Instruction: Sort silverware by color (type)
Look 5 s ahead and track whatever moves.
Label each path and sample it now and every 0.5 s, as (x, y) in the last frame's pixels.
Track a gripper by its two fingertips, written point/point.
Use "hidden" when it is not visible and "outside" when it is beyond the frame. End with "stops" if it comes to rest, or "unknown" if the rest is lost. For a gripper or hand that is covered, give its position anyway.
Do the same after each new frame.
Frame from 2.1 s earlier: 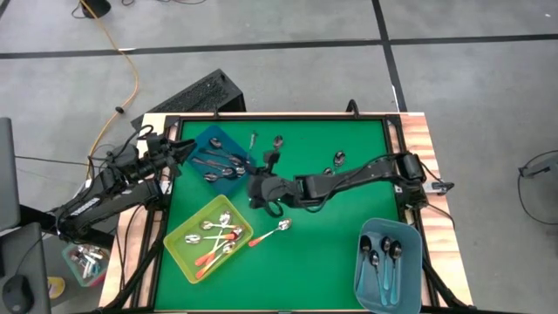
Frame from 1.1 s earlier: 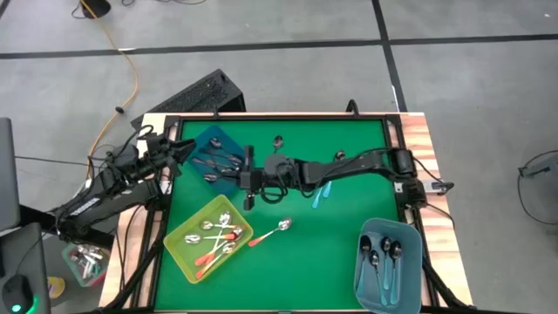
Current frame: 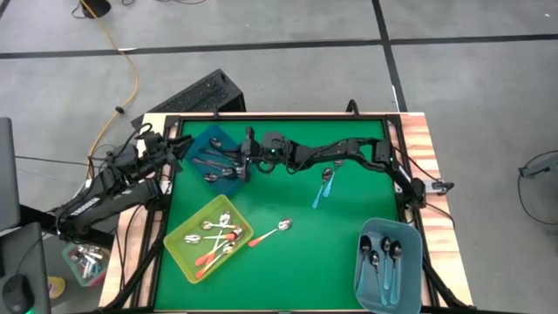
robot's right gripper: (223, 153)/(223, 153) (221, 155)/(221, 154) (222, 155)/(222, 155) (221, 154)/(222, 154) (220, 154)/(220, 154) (217, 161)/(217, 161) (219, 163)/(220, 160) (221, 166)/(222, 161) (252, 148)/(253, 142) (299, 159)/(302, 153) (343, 185)/(347, 180)

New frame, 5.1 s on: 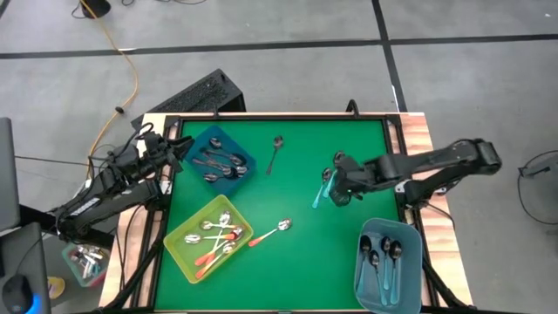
blue-handled spoon: (322, 188) (322, 188) (321, 188) (324, 188) (330, 187) (330, 187) (336, 188) (359, 210) (377, 250) (382, 270) (382, 272)
robot's right gripper: (339, 185)/(344, 181) (329, 171)/(334, 168) (324, 170)/(334, 164) (323, 178)/(331, 172) (326, 176)/(326, 176) (321, 171)/(322, 171) (329, 165)/(329, 165) (349, 190)/(349, 190) (363, 234)/(363, 234) (375, 247)/(375, 247) (376, 246)/(376, 246)

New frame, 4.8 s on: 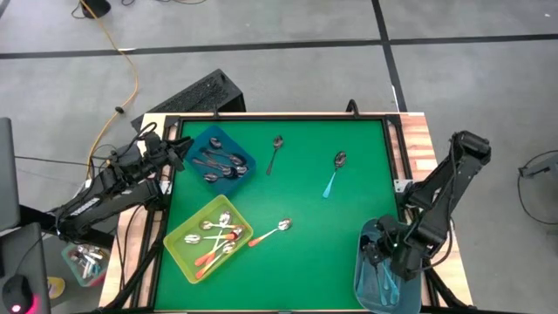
blue-handled spoon: (383, 271) (380, 273) (378, 273) (372, 274) stops
robot's right gripper: (377, 248)/(377, 248) (379, 247)/(379, 247) (378, 248)/(379, 248) (376, 249)/(377, 249) (375, 249)/(379, 248) (375, 250)/(380, 248) (372, 247)/(377, 245) (329, 229)/(331, 226) (294, 218)/(295, 213) (288, 218)/(294, 209) (285, 222)/(291, 214)

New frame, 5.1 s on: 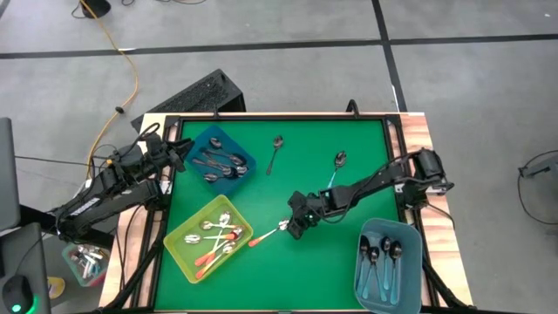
orange-handled spoon: (270, 233) (272, 234) (273, 237) (269, 234) (264, 222) (260, 211) (237, 220) (214, 229) (208, 232) (202, 235) (200, 236)
robot's right gripper: (287, 225)/(293, 216) (288, 222)/(292, 217) (288, 221)/(288, 220) (289, 220)/(289, 220) (295, 210)/(295, 210) (283, 196)/(283, 196) (245, 200)/(245, 200) (228, 212)/(228, 212) (223, 216)/(223, 216) (218, 215)/(218, 215) (217, 219)/(217, 219)

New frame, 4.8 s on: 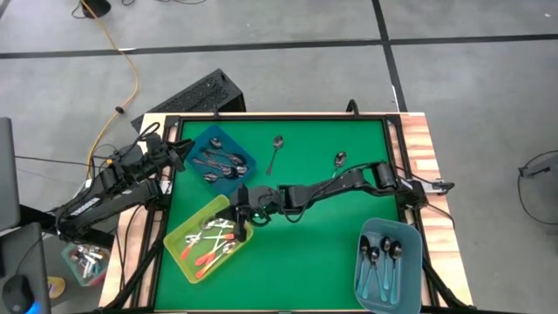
orange-handled spoon: (199, 236) (202, 235) (206, 234) (212, 233) (213, 229) (212, 224) (210, 229) (206, 240) (206, 240) (206, 243) (205, 245)
robot's right gripper: (216, 217)/(216, 217) (219, 216)/(219, 216) (224, 212)/(224, 212) (225, 215)/(225, 215) (226, 212)/(226, 212) (224, 208)/(224, 208) (222, 214)/(222, 214) (218, 221)/(218, 221) (221, 220)/(221, 219) (222, 222)/(223, 218) (235, 192)/(236, 185)

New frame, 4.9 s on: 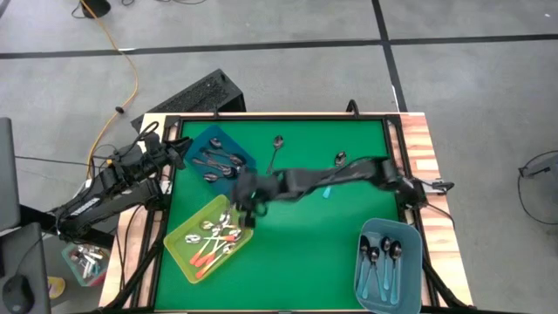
robot's left gripper: (189, 138)/(192, 140) (190, 139)/(193, 141) (191, 140)/(193, 142) (191, 140)/(194, 142) (192, 141)/(194, 143) (191, 141)/(194, 143) (191, 141)/(194, 143) (191, 140)/(194, 143) (191, 141)/(194, 143) (198, 145)/(200, 146) (229, 146)/(229, 146)
robot's right gripper: (228, 206)/(228, 199) (273, 147)/(276, 140) (281, 131)/(286, 125) (278, 127)/(286, 120) (279, 139)/(286, 133) (276, 144)/(282, 139) (282, 144)/(284, 143) (286, 145)/(286, 144) (284, 152)/(280, 143) (277, 137)/(277, 137) (285, 123)/(285, 122)

